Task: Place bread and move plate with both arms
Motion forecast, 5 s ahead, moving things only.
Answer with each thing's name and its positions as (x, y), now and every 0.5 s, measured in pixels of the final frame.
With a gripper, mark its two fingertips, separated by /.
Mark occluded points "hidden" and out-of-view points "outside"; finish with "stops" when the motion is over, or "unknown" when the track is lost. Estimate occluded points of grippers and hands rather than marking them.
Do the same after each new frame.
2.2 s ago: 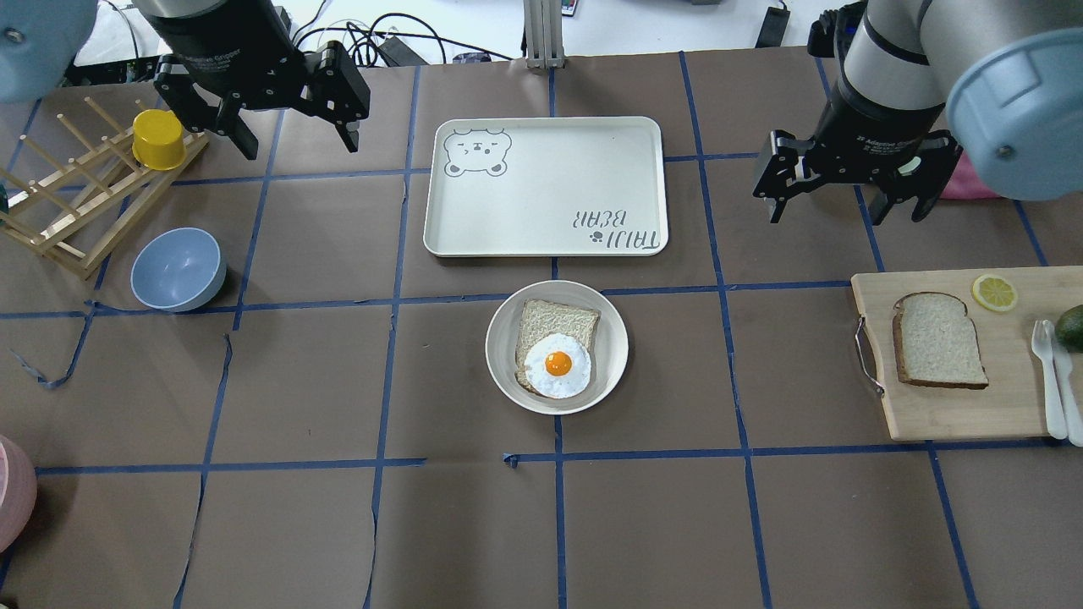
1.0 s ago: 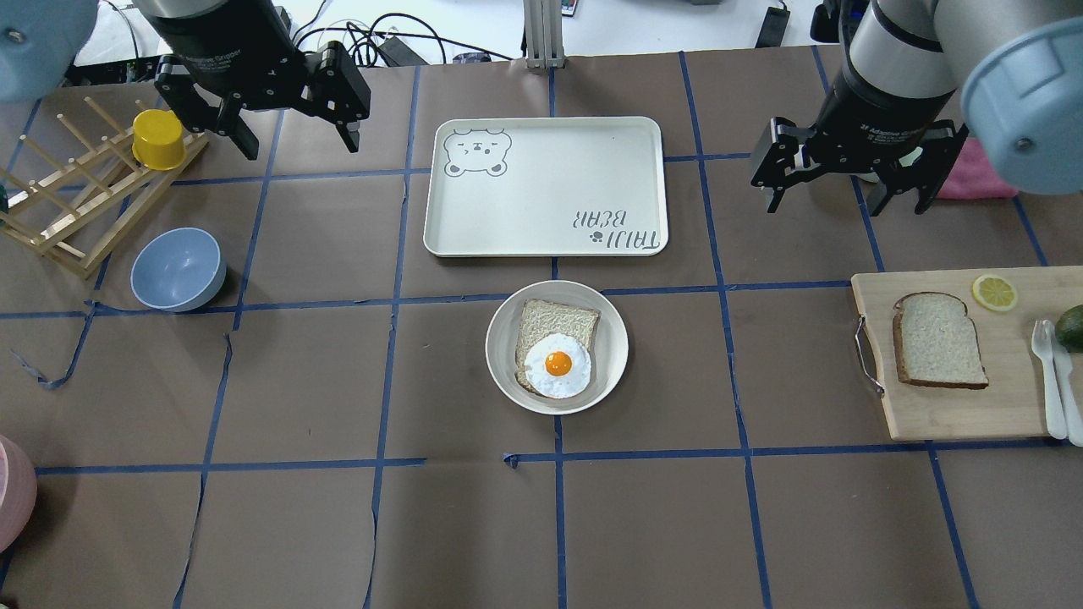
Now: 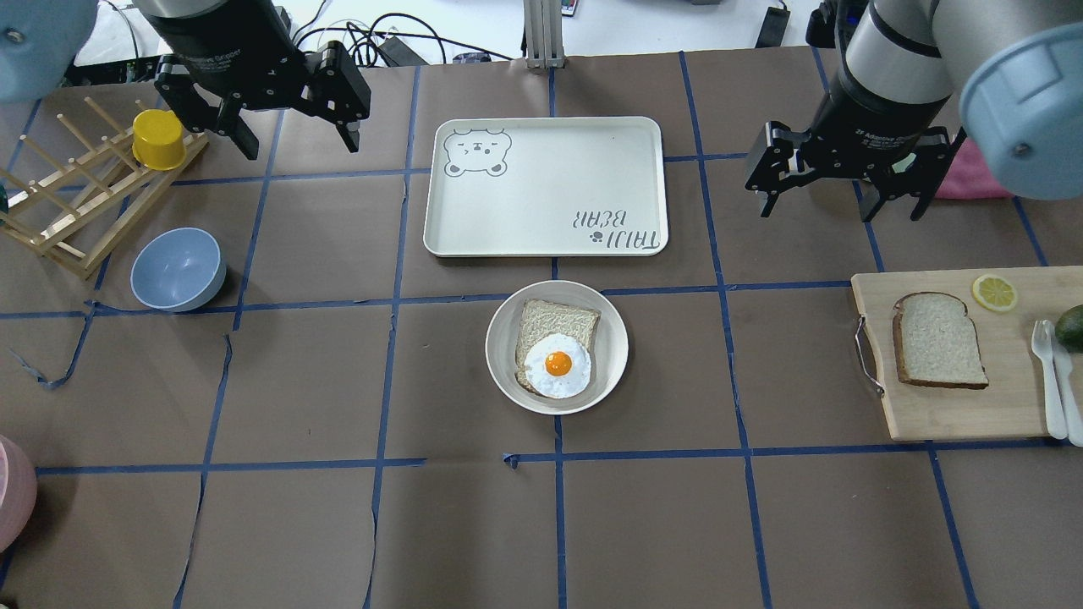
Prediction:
robot's right gripper: (767, 210)/(858, 215) (763, 217)/(853, 222) (765, 219)/(854, 225) (815, 224)/(902, 232) (858, 214)/(934, 227) (887, 236)/(953, 249) (894, 268)/(950, 280) (893, 292)/(940, 302) (892, 299)/(938, 309) (899, 306)/(927, 312) (908, 308)/(917, 309)

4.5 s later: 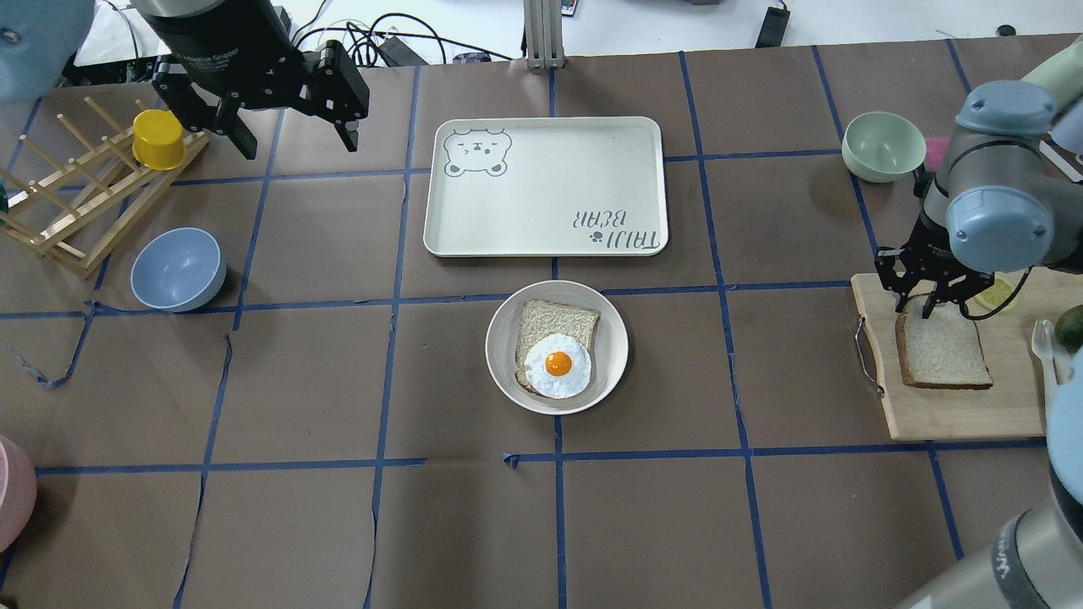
bread slice with dark crust: (943, 342) (947, 343) (946, 337) (930, 309) (874, 278) (749, 279) (651, 297) (588, 321) (551, 342) (559, 348) (566, 341)
robot's right gripper: (899, 306)/(927, 312) (908, 308)/(917, 309) (916, 302)/(924, 304) (919, 271)/(925, 272) (873, 232)/(878, 233) (733, 238)/(738, 239) (640, 240)/(644, 242) (561, 270)/(565, 273) (549, 300)/(553, 303) (558, 305)/(561, 308) (554, 284)/(559, 288)

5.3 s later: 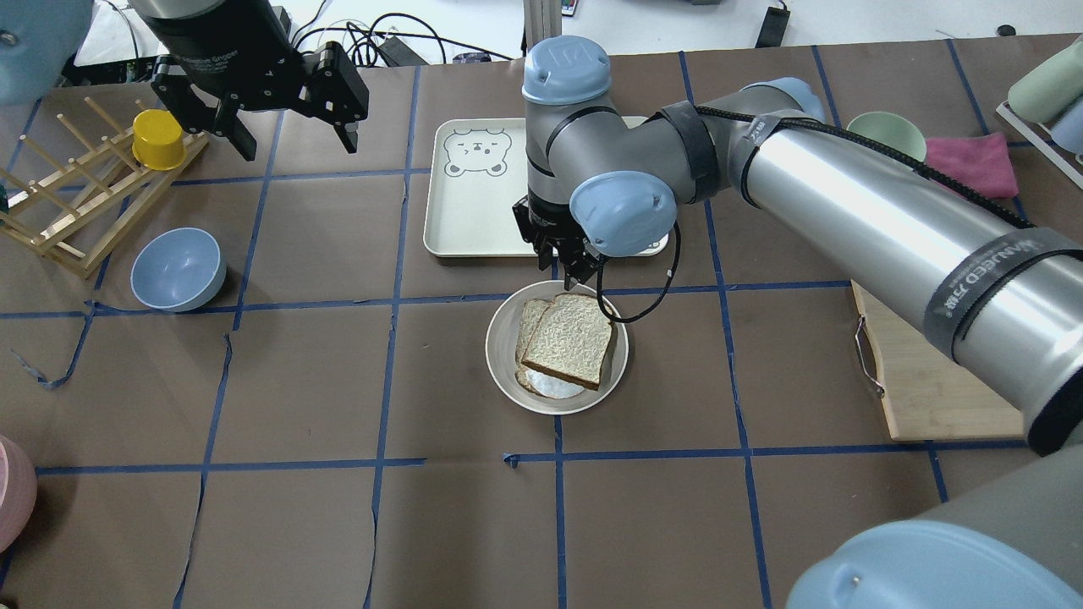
bread slice with dark crust: (569, 340) (569, 340) (569, 340) (569, 340) (569, 340) (569, 340) (569, 340) (568, 340) (567, 333) (566, 274) (566, 216)
round white plate: (557, 347) (557, 347) (557, 347) (557, 347) (557, 347) (557, 347) (557, 347) (556, 347) (555, 342) (554, 283) (554, 225)
pale bread slice: (555, 347) (555, 347) (555, 347) (555, 347) (555, 347) (555, 347) (555, 347) (555, 347) (553, 342) (552, 285) (551, 229)
fried egg: (557, 365) (557, 365) (557, 365) (557, 365) (557, 365) (557, 365) (557, 365) (556, 365) (555, 360) (555, 303) (555, 245)
robot's left gripper: (257, 154)/(350, 146) (257, 154)/(350, 146) (257, 154)/(350, 147) (274, 182)/(364, 174) (370, 258)/(442, 239) (431, 334)/(493, 312) (459, 365)/(511, 345) (466, 371)/(511, 355) (490, 368)/(497, 365) (493, 345)/(496, 344) (491, 268)/(493, 266)
robot's right gripper: (552, 269)/(570, 283) (566, 221)/(626, 250) (619, 214)/(694, 219) (732, 201)/(810, 187) (771, 187)/(854, 172) (777, 186)/(860, 169) stops

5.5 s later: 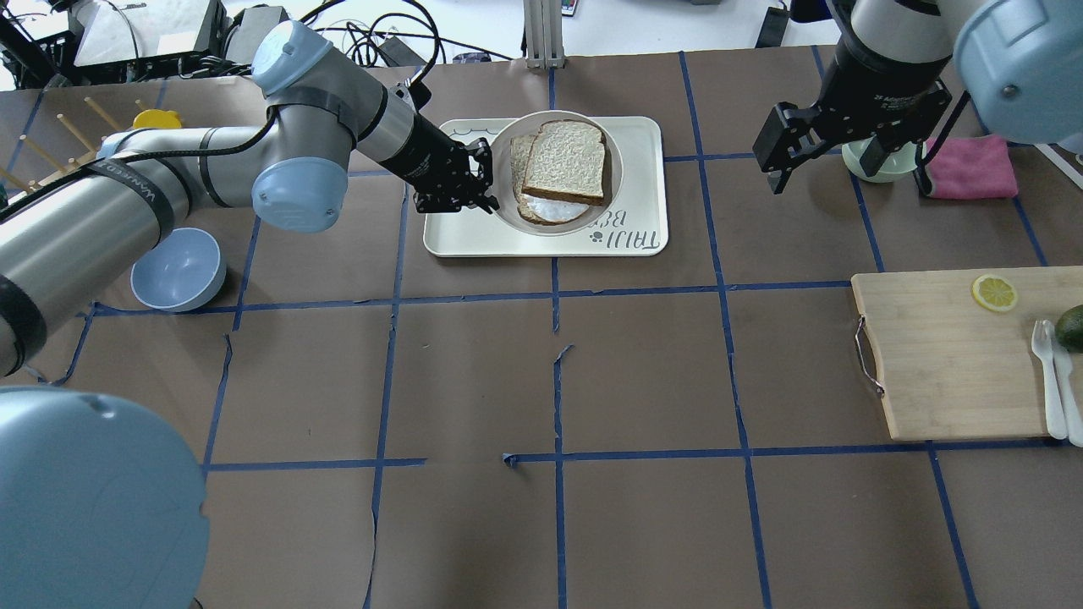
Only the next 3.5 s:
robot's left gripper: (492, 207)/(494, 205) (494, 198)/(496, 197) (490, 211)/(492, 209) (479, 198)/(495, 185) (443, 193)/(493, 151) (388, 210)/(455, 166) (317, 257)/(404, 228) (265, 246)/(357, 239)

